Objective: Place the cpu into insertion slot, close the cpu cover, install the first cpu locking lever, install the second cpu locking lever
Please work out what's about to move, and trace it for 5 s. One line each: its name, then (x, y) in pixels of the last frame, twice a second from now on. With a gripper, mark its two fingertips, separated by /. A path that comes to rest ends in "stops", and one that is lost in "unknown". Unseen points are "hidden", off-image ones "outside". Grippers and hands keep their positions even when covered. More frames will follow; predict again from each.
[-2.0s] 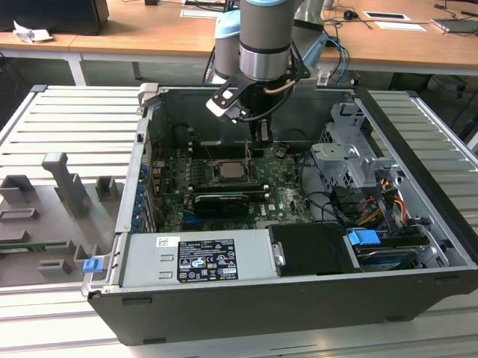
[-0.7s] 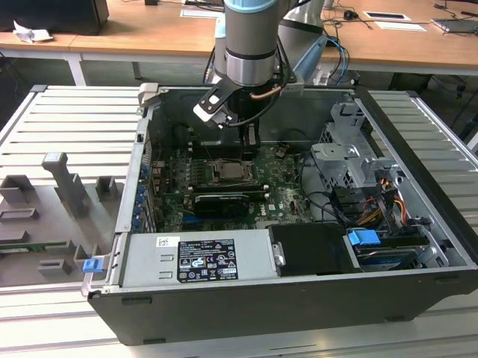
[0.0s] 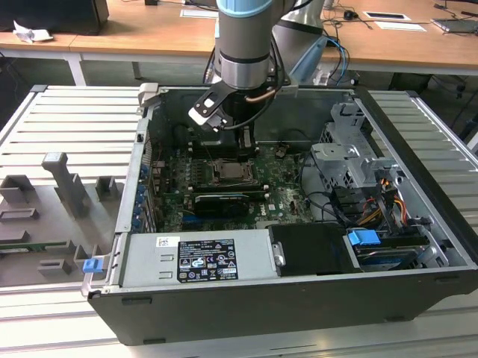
gripper: (241, 164)/(241, 163) (236, 164)/(236, 164) (231, 165)/(231, 164) (229, 167)/(229, 167) (226, 169)/(226, 169) (225, 172)/(225, 172) (226, 173)/(225, 173) (226, 170)/(226, 170) (228, 169)/(228, 169) (231, 169)/(231, 169) (234, 169)/(234, 169)

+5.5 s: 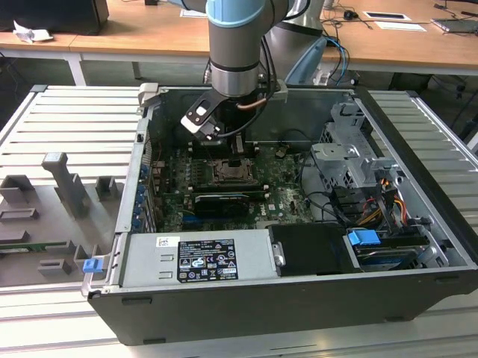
gripper: (234, 168)/(234, 167) (234, 167)/(234, 167) (235, 167)/(234, 166) (235, 166)/(235, 165) (235, 163)/(235, 163) (235, 162)/(235, 162) (235, 161)/(235, 161) (235, 158)/(235, 158) (236, 155)/(236, 154) (236, 150)/(236, 150) (236, 146)/(236, 146)

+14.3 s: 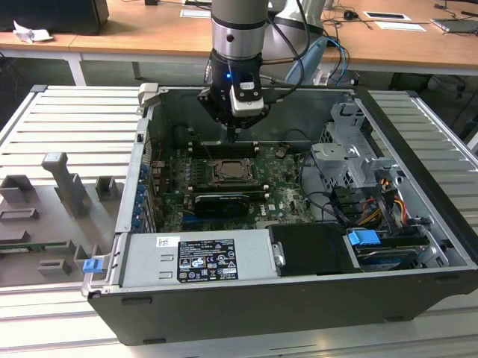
gripper: (232, 143)/(231, 143) (231, 143)/(231, 143) (231, 143)/(231, 143) (231, 143)/(230, 143) (230, 143)/(230, 143) (229, 143)/(229, 143) (228, 143)/(228, 143) (225, 143)/(225, 143) (223, 144)/(222, 144) (219, 144)/(219, 144) (216, 144)/(215, 144)

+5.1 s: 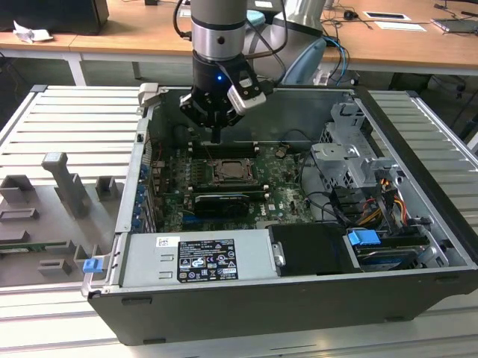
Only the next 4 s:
gripper: (215, 144)/(215, 144) (213, 144)/(213, 144) (210, 144)/(210, 144) (208, 144)/(208, 144) (203, 145)/(203, 145) (198, 146)/(198, 146) (197, 147)/(196, 147) stops

